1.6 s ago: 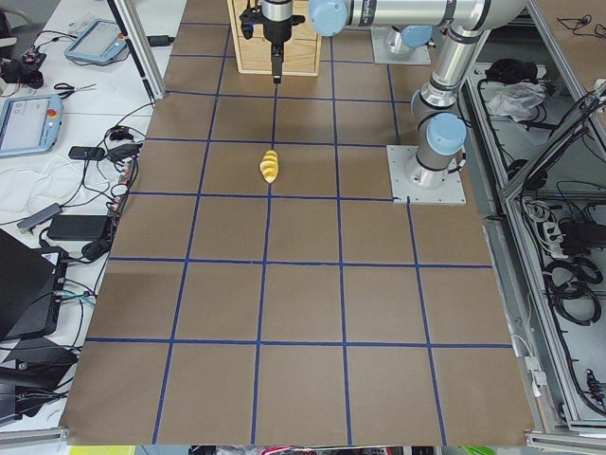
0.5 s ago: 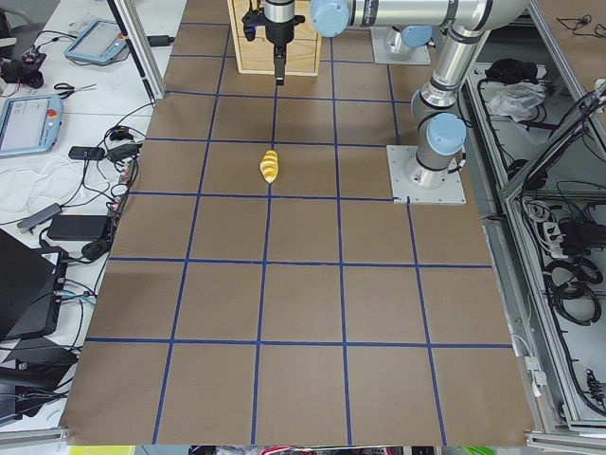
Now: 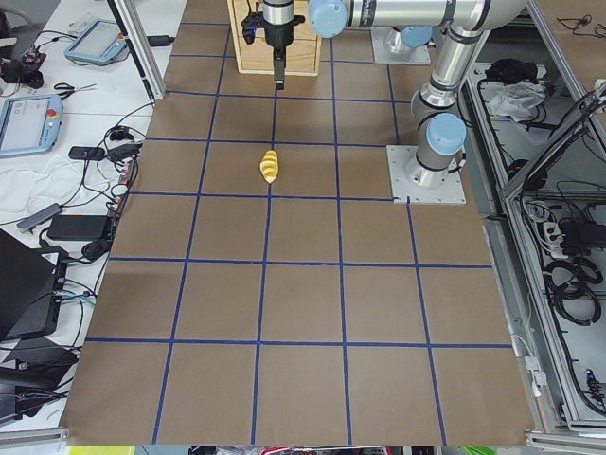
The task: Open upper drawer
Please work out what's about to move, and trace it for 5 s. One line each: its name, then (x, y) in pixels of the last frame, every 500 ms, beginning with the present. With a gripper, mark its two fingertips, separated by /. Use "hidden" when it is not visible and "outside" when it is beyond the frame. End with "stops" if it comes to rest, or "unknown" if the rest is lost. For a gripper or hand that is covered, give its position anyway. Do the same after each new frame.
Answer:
black robot gripper: (279, 89)/(279, 83) (273, 76)/(273, 71) (267, 63)/(268, 58) (263, 51)/(264, 47) (264, 45)/(264, 40) (264, 41)/(265, 36) (265, 42)/(266, 37) (263, 43)/(264, 38) (261, 44)/(262, 40) (259, 46)/(260, 41) (257, 48)/(258, 43)

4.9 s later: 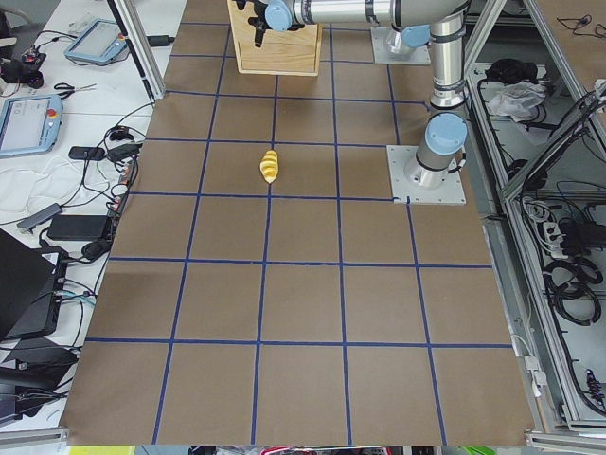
wooden drawer with black handle: (275, 22) (275, 23) (275, 25) (275, 26) (275, 28) (274, 30) (274, 33) stops
black robot gripper: (258, 47)/(259, 43) (256, 50)/(257, 45) (255, 52)/(256, 48) (256, 55)/(257, 50) (257, 58)/(257, 53) (255, 61)/(255, 56) (252, 65)/(252, 60) (254, 65)/(254, 59) (256, 62)/(256, 56) (258, 69)/(258, 63) (261, 77)/(261, 72)

